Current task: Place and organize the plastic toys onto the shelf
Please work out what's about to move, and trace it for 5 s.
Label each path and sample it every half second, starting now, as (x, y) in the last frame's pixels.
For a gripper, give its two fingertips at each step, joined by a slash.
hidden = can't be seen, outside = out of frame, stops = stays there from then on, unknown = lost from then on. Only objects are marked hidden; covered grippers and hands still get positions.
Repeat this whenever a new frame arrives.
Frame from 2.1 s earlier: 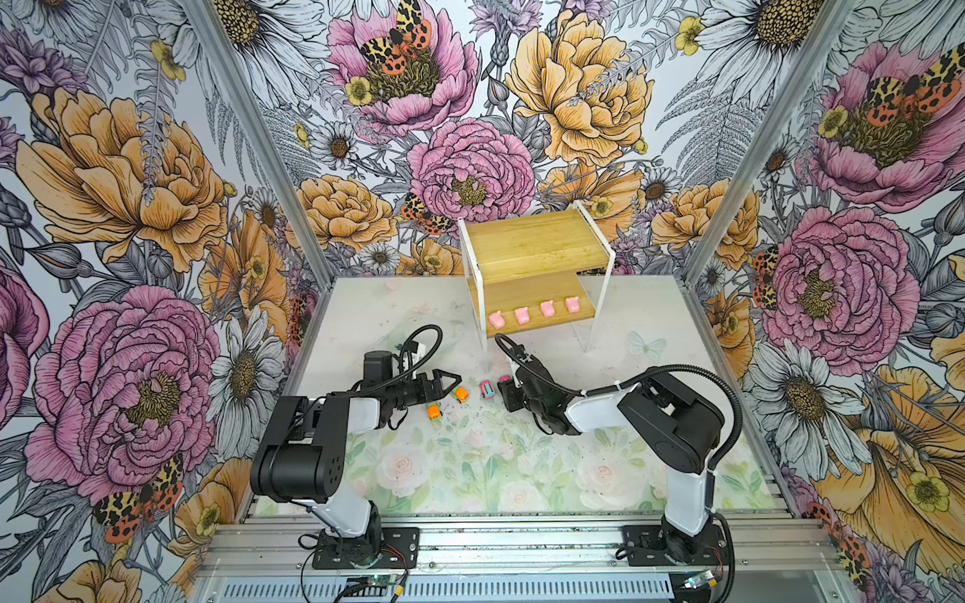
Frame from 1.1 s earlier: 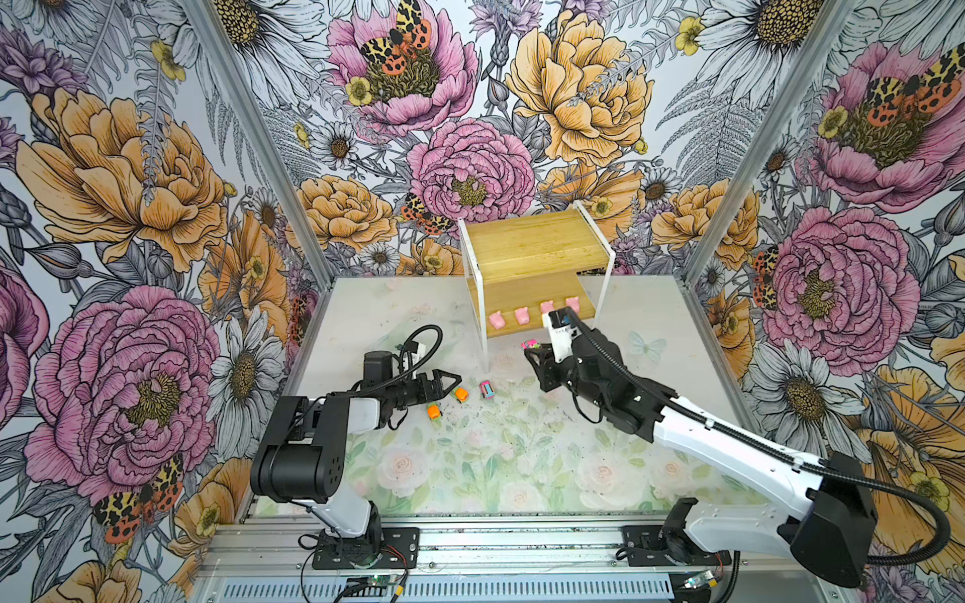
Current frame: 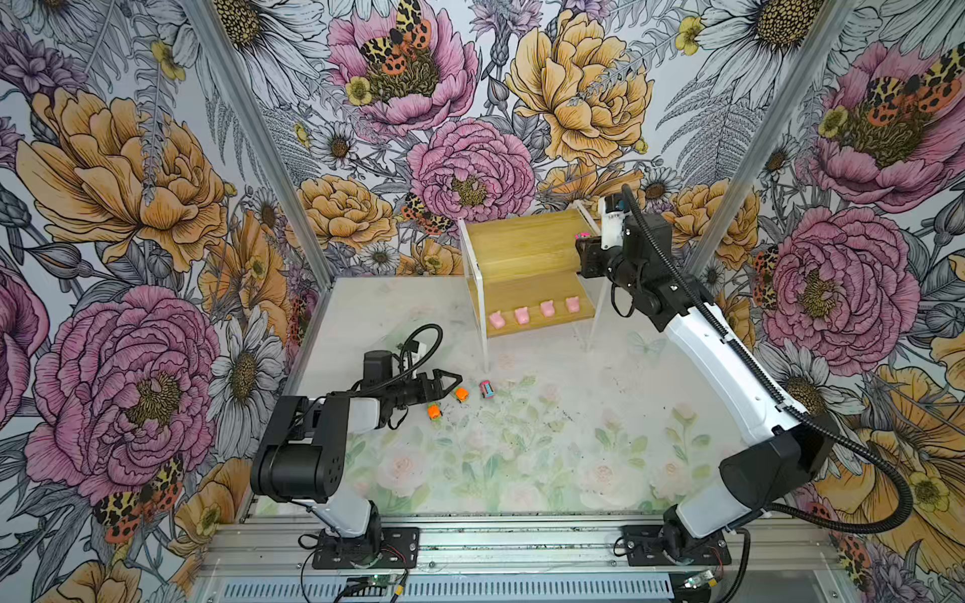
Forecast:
robot's right gripper: (577, 243)/(588, 242) (571, 247)/(581, 246) (572, 247)/(583, 246) (570, 251)/(583, 250) (569, 253)/(583, 252) (573, 252)/(585, 251) (569, 253)/(582, 252) (566, 254)/(587, 253) (578, 274)/(602, 271) (546, 359)/(567, 352) (503, 387)/(522, 379)

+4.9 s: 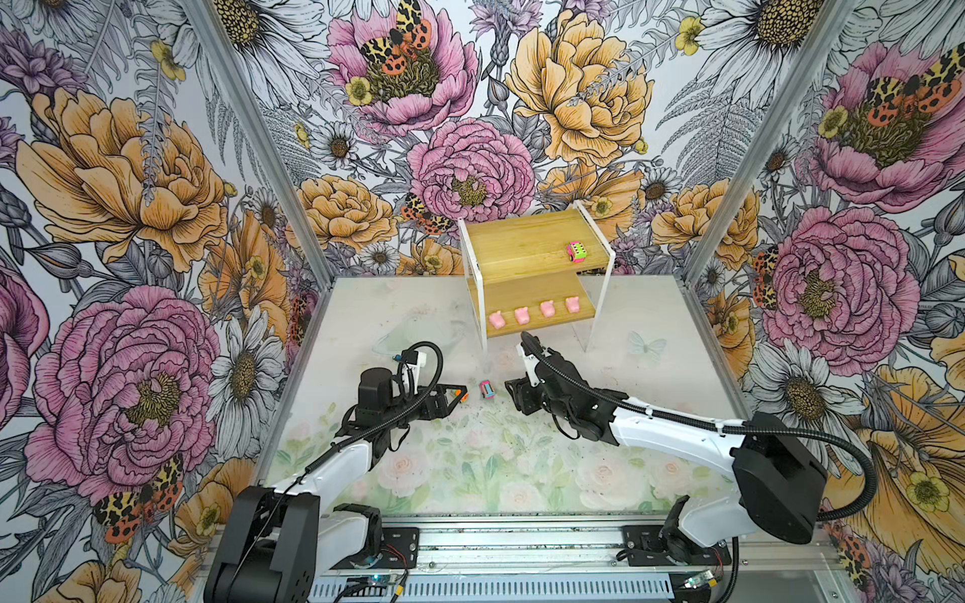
pink and blue toy car: (487, 389) (487, 389) (487, 389) (487, 389) (487, 389) (491, 388) (505, 344) (545, 261) (549, 247) stops
robot's left gripper: (444, 391)/(466, 390) (427, 398)/(454, 393) (425, 415)/(454, 406) (422, 420)/(451, 409) (420, 419)/(450, 408) (420, 417)/(448, 406) (426, 405)/(452, 395) (437, 392)/(460, 386) stops
robot's right gripper: (507, 383)/(526, 376) (493, 396)/(512, 388) (483, 395)/(502, 387) (477, 391)/(493, 385) (479, 390)/(489, 386) (485, 393)/(493, 390) (499, 345)/(508, 341) (538, 261)/(549, 259) (543, 248)/(554, 247) stops

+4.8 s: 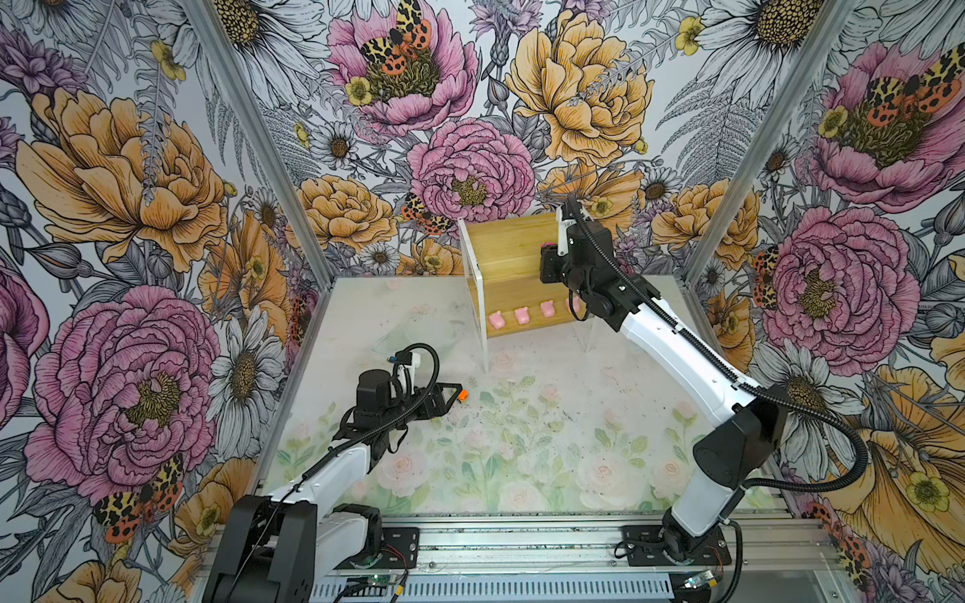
robot's right gripper: (545, 249)/(556, 248) (549, 246)/(560, 246) (544, 249)/(555, 248) (543, 250)/(556, 249) (541, 250)/(558, 249) (541, 250)/(557, 249) (540, 254)/(557, 252) (538, 256)/(557, 254) (544, 274)/(566, 271) (530, 398)/(546, 384) (500, 415)/(514, 403)

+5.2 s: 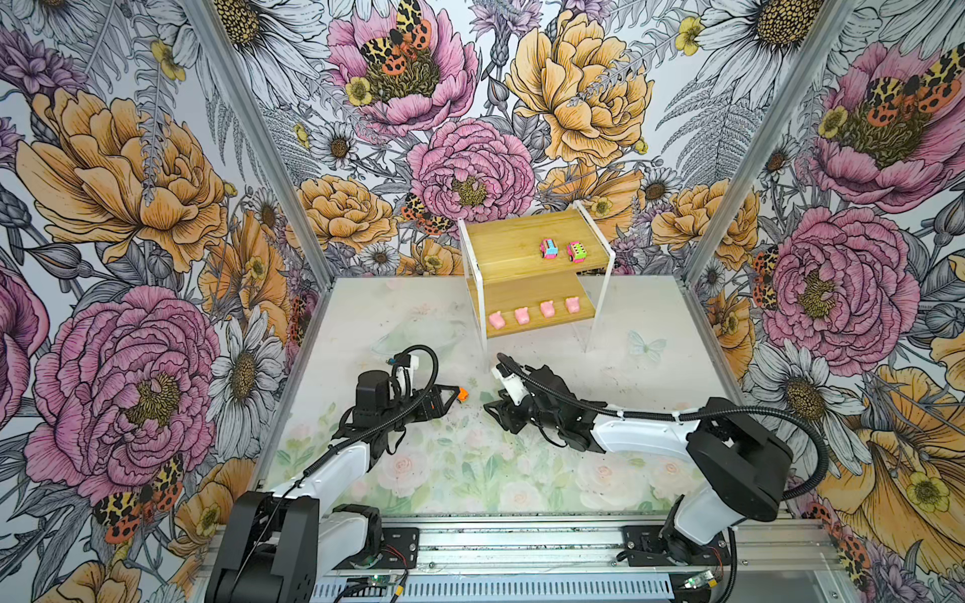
orange and green toy car: (460, 393) (460, 393) (460, 393) (460, 393) (461, 393) (461, 392) (460, 368) (505, 281) (518, 255) stops
robot's left gripper: (434, 394)/(458, 390) (415, 392)/(440, 386) stops
robot's right gripper: (484, 407)/(498, 395) (461, 401)/(473, 389) (455, 403)/(467, 391) (454, 403)/(466, 391) (454, 401)/(464, 391) (456, 396)/(463, 389) (456, 383)/(464, 375) (497, 285)/(509, 281) (513, 253)/(526, 252) stops

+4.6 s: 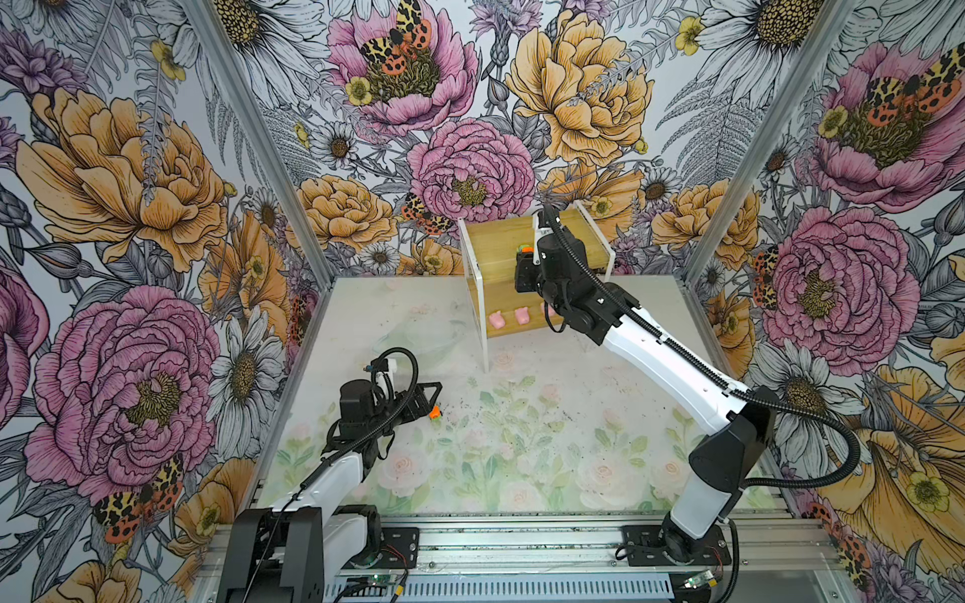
robot's left gripper: (416, 394)/(440, 386) (417, 395)/(440, 387) (417, 394)/(440, 386) (417, 394)/(440, 386) (417, 395)/(440, 386) (417, 395)/(440, 386) (417, 394)/(440, 386) (410, 390)/(436, 382) (394, 394)/(420, 382) (388, 396)/(414, 381) (387, 399)/(413, 383)
robot's right gripper: (520, 255)/(533, 255) (516, 259)/(528, 258) (515, 259)/(527, 258) (514, 261)/(530, 261) (514, 262)/(531, 261) (515, 268)/(536, 267) (526, 325)/(548, 317) (471, 423)/(488, 406) (433, 420)/(451, 404) (424, 416)/(442, 401) (427, 410)/(441, 399)

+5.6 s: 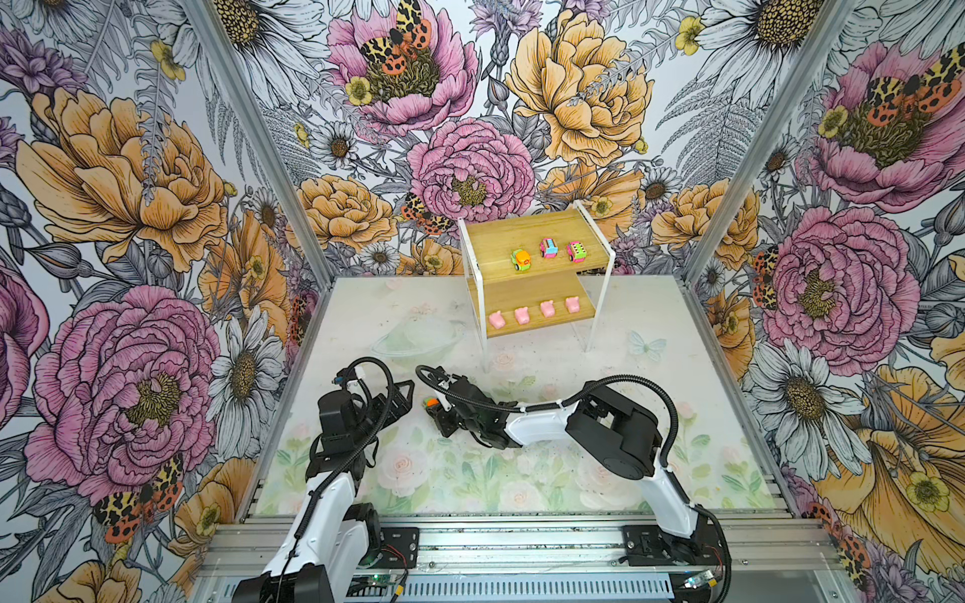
orange and green toy truck: (431, 404) (439, 407) (463, 350) (507, 277) (502, 262) (493, 258) stops
robot's left gripper: (387, 399)/(412, 384) (387, 400)/(412, 384) (394, 392)/(418, 379) (424, 374)/(447, 369) (437, 368)/(457, 367) stops
robot's right gripper: (427, 410)/(435, 403) (437, 412)/(444, 406) (460, 354)/(469, 348) (501, 284)/(512, 281) (497, 266)/(508, 264) (489, 262)/(500, 261) stops

